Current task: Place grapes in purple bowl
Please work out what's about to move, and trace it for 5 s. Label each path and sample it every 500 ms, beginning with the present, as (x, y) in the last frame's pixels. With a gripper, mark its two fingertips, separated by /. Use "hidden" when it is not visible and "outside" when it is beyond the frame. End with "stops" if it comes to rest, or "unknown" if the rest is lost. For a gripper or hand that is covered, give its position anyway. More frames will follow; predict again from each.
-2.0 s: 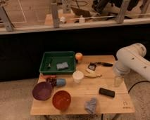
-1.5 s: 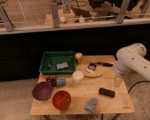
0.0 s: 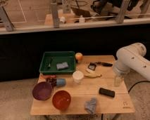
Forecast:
robot's right gripper: (116, 86)/(111, 69) (103, 83)/(95, 68) (96, 84)/(87, 70) (95, 84)/(86, 70) (83, 80)/(75, 68) (68, 78)/(59, 66) (64, 78)/(55, 66) (60, 80)/(52, 69) (57, 84)/(49, 73) (56, 85)/(48, 74) (56, 87)/(48, 76)

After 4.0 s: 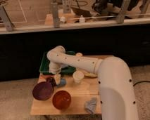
bunch of dark red grapes: (52, 82) (52, 82) (52, 82) (52, 82) (52, 81) (53, 80) (57, 78) (62, 78) (64, 76) (59, 71) (52, 73)
blue cup: (61, 83) (61, 83) (61, 83) (61, 83) (61, 80) (62, 78) (66, 78) (70, 78) (72, 77) (72, 77) (72, 79)
white cup: (78, 77) (78, 77) (78, 77) (78, 77) (78, 77) (78, 77) (78, 77) (80, 77) (81, 77) stops
robot's right gripper: (57, 84)/(49, 73) (56, 85)/(48, 74) (56, 87)/(48, 76) (56, 87)/(50, 76) (55, 84)/(52, 78) (55, 79)/(54, 79) (58, 78)/(58, 77) (63, 76)/(63, 75) (66, 74)/(66, 74) (60, 68)/(60, 67) (53, 68)/(52, 67)

